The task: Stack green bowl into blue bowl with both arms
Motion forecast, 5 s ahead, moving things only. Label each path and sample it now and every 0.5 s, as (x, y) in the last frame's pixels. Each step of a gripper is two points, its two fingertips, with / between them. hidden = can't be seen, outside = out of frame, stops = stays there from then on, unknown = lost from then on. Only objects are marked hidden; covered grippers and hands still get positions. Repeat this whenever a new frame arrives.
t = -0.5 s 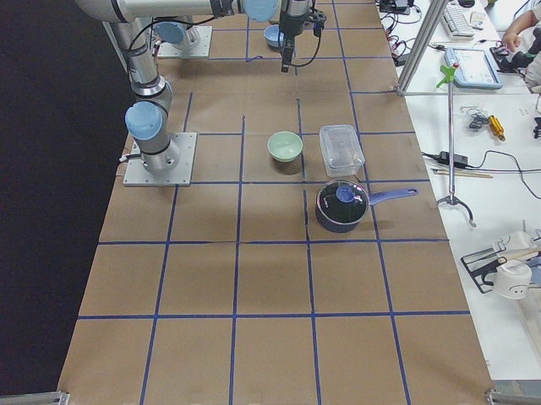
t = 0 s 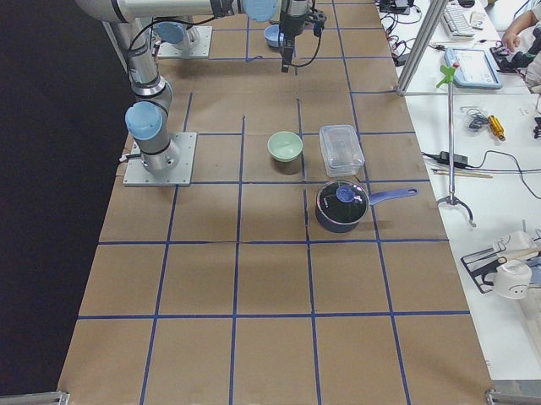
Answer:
green bowl: (285, 147) (285, 147) (285, 147) (285, 147) (285, 147) (285, 147) (284, 146) (284, 145) (287, 133) (291, 116) (296, 99)
blue bowl: (277, 35) hidden hidden hidden (277, 35) (280, 38) (286, 42) (292, 47) (295, 57) (296, 69) (298, 81)
right gripper: (285, 72)/(285, 68) (285, 94)/(285, 90) (284, 116)/(284, 112) (284, 136)/(284, 131) (283, 153)/(283, 147) (284, 161)/(284, 155) (285, 159)/(285, 155) (286, 157)/(286, 154) (290, 146)/(290, 143) (294, 130)/(294, 128) (298, 114)/(298, 112)
left gripper: outside outside outside outside (271, 41)/(272, 38) (275, 43)/(275, 40) (281, 48)/(282, 45) (287, 52)/(288, 49) outside outside outside

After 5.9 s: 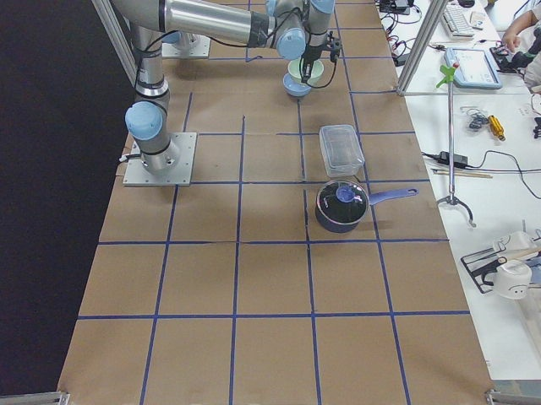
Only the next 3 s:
green bowl: (305, 70) (301, 73) (297, 77) (298, 80) stops
right gripper: (304, 82)/(304, 79) (300, 84)/(300, 81) (296, 86)/(296, 83) (298, 88)/(298, 85) (302, 84)/(301, 79) (305, 78)/(305, 73) (295, 74)/(295, 69)

